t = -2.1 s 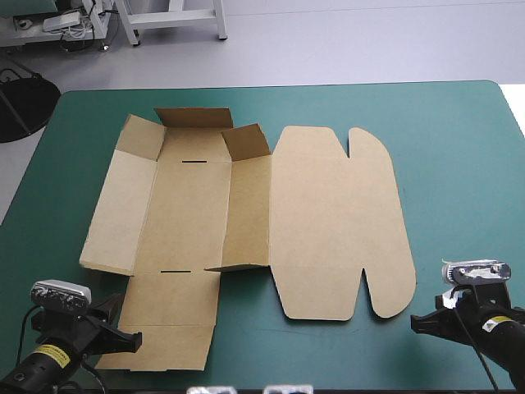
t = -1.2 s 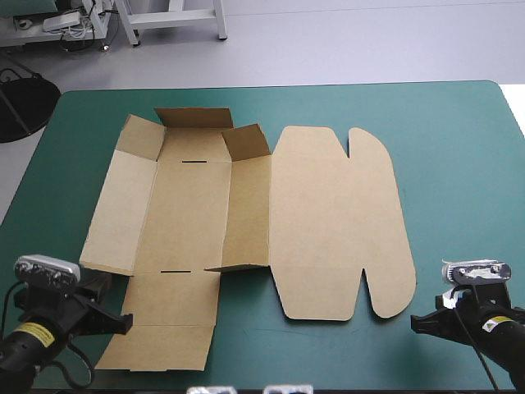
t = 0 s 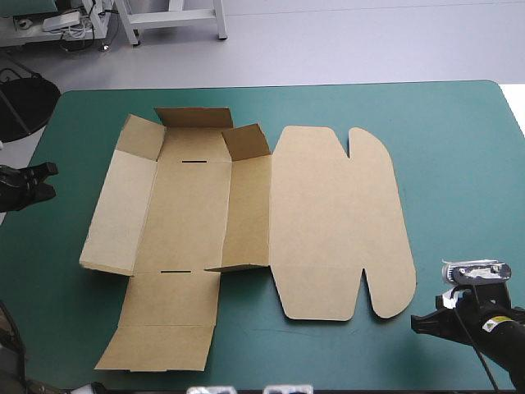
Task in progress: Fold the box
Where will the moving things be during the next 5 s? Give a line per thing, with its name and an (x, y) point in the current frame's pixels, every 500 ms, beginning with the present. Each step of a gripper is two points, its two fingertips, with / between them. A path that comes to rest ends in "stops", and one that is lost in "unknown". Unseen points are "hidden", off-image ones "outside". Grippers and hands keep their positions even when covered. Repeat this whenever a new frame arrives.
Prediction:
brown cardboard box: (244, 230) (244, 230) (244, 230) (244, 230) (243, 229) (240, 228) (236, 226) (231, 216) (260, 230) (274, 231) (283, 229)
left gripper: (56, 168)/(54, 193) (71, 191)/(66, 201) (100, 205)/(88, 213) (126, 218)/(107, 227) (130, 220)/(115, 227) (128, 219)/(122, 224) (127, 212)/(123, 217) (135, 167)/(132, 170) (172, 126)/(169, 123) (217, 111)/(215, 107) (247, 104)/(247, 99)

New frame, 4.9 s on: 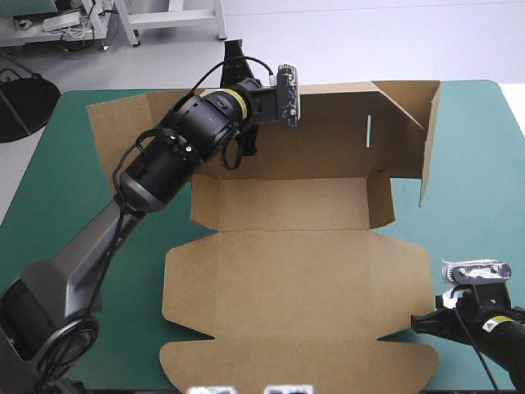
brown cardboard box: (284, 231) (289, 238) (300, 265) (302, 267) (302, 266) (301, 266) (300, 266) (299, 266) (299, 266) (300, 266) (304, 265)
left gripper: (249, 100)/(248, 95) (253, 123)/(253, 118) (268, 154)/(268, 150) (273, 161)/(273, 156) (275, 159)/(275, 154) stops
right gripper: (436, 302)/(441, 297) (436, 297)/(441, 292) (440, 246)/(444, 241) (440, 158)/(444, 153) (420, 132)/(423, 128) (409, 154)/(412, 151) (402, 180)/(404, 175) (394, 200)/(397, 195) (385, 208)/(392, 199) (377, 216)/(396, 203) (373, 207)/(393, 197)

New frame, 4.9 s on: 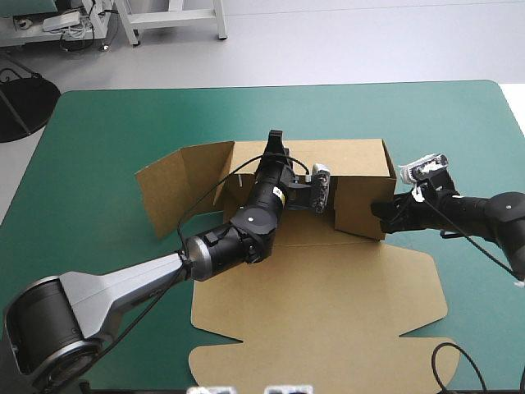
brown cardboard box: (303, 265) (307, 264) (311, 263) (316, 264) (320, 264) (320, 264) (320, 264) (320, 264) (320, 264) (321, 264) (318, 255)
left gripper: (277, 158)/(277, 153) (278, 160)/(278, 154) (280, 164)/(280, 154) (286, 177)/(286, 152) (296, 193)/(298, 159) (318, 218)/(321, 185) (332, 233)/(338, 202) (297, 178)/(307, 152) (261, 123)/(276, 103) (167, 79)/(191, 66) (59, 79)/(88, 69)
right gripper: (372, 209)/(394, 198) (375, 202)/(393, 194) (379, 196)/(392, 191) (381, 195)/(391, 191) (382, 194)/(391, 190) (383, 193)/(391, 190) (383, 193)/(391, 190) (384, 193)/(392, 189) (384, 192)/(393, 189) (386, 192)/(394, 188) (390, 176)/(397, 173)

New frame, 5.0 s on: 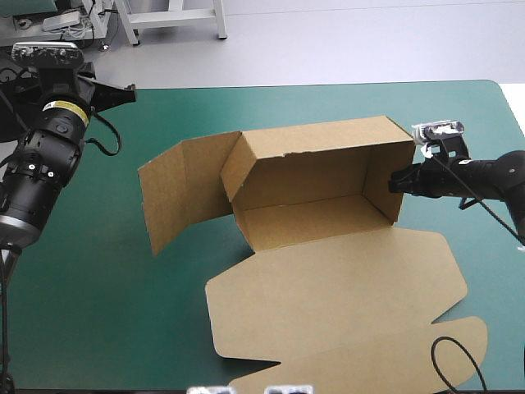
brown cardboard box: (320, 254) (299, 256) (278, 257) (275, 255) (276, 256) (276, 256) (275, 256) (283, 248) (291, 211) (295, 184) (288, 190)
left gripper: (59, 76)/(89, 66) (57, 109)/(82, 110) (55, 142)/(76, 153) (65, 154)/(83, 170) (69, 156)/(86, 173) (71, 158)/(89, 176) (73, 160)/(92, 179) (61, 159)/(74, 175) (73, 142)/(78, 152) (103, 125)/(103, 131) (140, 119)/(140, 125)
right gripper: (391, 176)/(399, 173) (371, 176)/(378, 174) (350, 176)/(358, 175) (330, 171)/(345, 169) (341, 128)/(361, 126) (332, 144)/(352, 140) (322, 167)/(334, 164) (331, 158)/(340, 155) (362, 123)/(370, 121) (382, 97)/(390, 94) (367, 99)/(375, 96)

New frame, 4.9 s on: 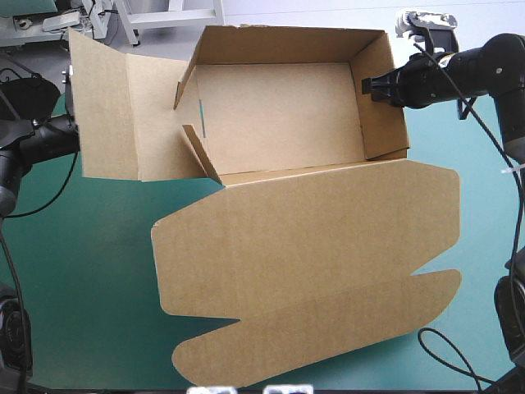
brown cardboard box: (290, 190) (281, 188) (272, 186) (271, 191) (266, 196) (240, 206) (223, 217) (241, 240) (250, 273) (250, 286) (252, 284)
left gripper: (134, 120)/(134, 126) (156, 117)/(156, 123) (178, 114)/(178, 120) (177, 124)/(177, 130) (181, 138)/(180, 145) (155, 149)/(142, 156) (138, 161)/(117, 168) (162, 180)/(148, 183) (181, 208)/(174, 209) (190, 222)/(178, 222) (201, 220)/(178, 219)
right gripper: (372, 98)/(381, 96) (353, 99)/(361, 96) (334, 99)/(342, 97) (321, 104)/(329, 101) (311, 110)/(319, 107) (291, 121)/(299, 119) (277, 132)/(285, 130) (296, 154)/(305, 152) (312, 190)/(320, 188) (313, 208)/(323, 206) (308, 206)/(326, 203)

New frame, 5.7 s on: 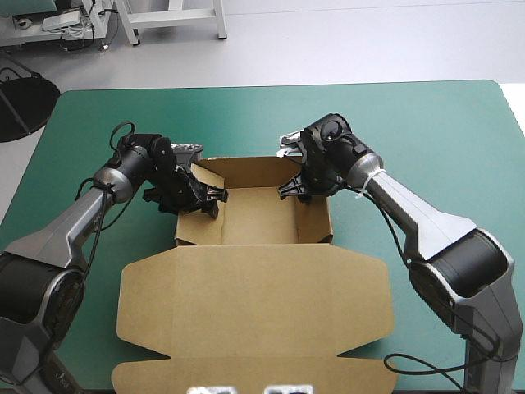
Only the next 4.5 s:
brown cardboard box: (254, 280) (254, 279) (254, 279) (254, 279) (267, 278) (358, 234) (447, 243) (456, 250) (460, 248) (463, 245)
left gripper: (215, 217)/(176, 215) (204, 174)/(172, 174) (134, 102)/(105, 97) (106, 179)/(87, 175) (109, 275)/(100, 272) (115, 316)/(109, 313) (113, 318)/(107, 315) (106, 316)/(100, 313) (106, 321)/(100, 318) (106, 326)/(101, 323)
right gripper: (303, 203)/(330, 199) (297, 174)/(326, 168) (312, 138)/(340, 135) (311, 194)/(337, 191) (323, 202)/(331, 200) (422, 158)/(430, 158) (523, 174)/(523, 176) (523, 184)/(523, 190) (511, 180)/(518, 181) (496, 177)/(511, 172)

